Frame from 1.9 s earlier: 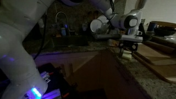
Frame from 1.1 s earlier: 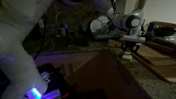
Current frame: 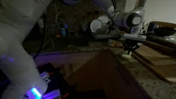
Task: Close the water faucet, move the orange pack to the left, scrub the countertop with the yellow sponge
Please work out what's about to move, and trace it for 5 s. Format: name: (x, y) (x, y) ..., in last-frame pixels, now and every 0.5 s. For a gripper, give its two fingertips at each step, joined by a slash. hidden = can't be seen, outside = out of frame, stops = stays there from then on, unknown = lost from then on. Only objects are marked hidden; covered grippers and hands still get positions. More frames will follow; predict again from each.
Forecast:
yellow sponge: (127, 56) (126, 57) (126, 58) (124, 57) (123, 57) (123, 57) (123, 57) (123, 57) (124, 57) (125, 58) (125, 58)
gripper: (128, 54)/(128, 54) (132, 58)/(130, 57) (135, 60)/(130, 58) (134, 58)/(126, 55) (134, 53)/(124, 49) (128, 55)/(118, 50) (128, 57)/(118, 53) (129, 59)/(118, 56) (129, 60)/(120, 56) (128, 59)/(123, 57) (127, 59)/(124, 58)

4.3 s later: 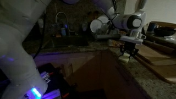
yellow sponge: (125, 57) (125, 58) (126, 58) (127, 59) (137, 67) (142, 70) (148, 75) (144, 70) (133, 62) (126, 57) (121, 53)
gripper: (129, 59)/(122, 57) (127, 59)/(124, 58) (127, 59)/(125, 58) (128, 59)/(126, 58) (140, 68)/(137, 67) (142, 72)/(140, 69) (149, 78)/(147, 75) (149, 74)/(147, 71) (133, 65)/(131, 63) (125, 57)/(123, 56) (122, 53)/(120, 53)

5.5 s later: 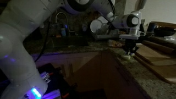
yellow sponge: (128, 56) (136, 64) (144, 74) (155, 86) (150, 81) (133, 65) (120, 53) (119, 53) (127, 57) (135, 64) (146, 79)
gripper: (129, 57)/(127, 56) (139, 65)/(136, 63) (147, 75)/(144, 73) (158, 90)/(154, 87) (154, 85)/(150, 82) (132, 62)/(129, 60) (121, 54)/(119, 53) (119, 52)/(117, 51) (129, 57)/(126, 56) (138, 65)/(135, 63) (149, 80)/(146, 78)

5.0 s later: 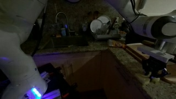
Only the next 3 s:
yellow sponge: (146, 79) (158, 91) (157, 87) (138, 66) (137, 68) (143, 78) (148, 78)
gripper: (149, 80)/(146, 78) (161, 94)/(156, 91) (163, 95)/(159, 91) (139, 65)/(137, 63) (137, 69)/(135, 67) (145, 81)/(142, 78) (152, 81)/(148, 77)

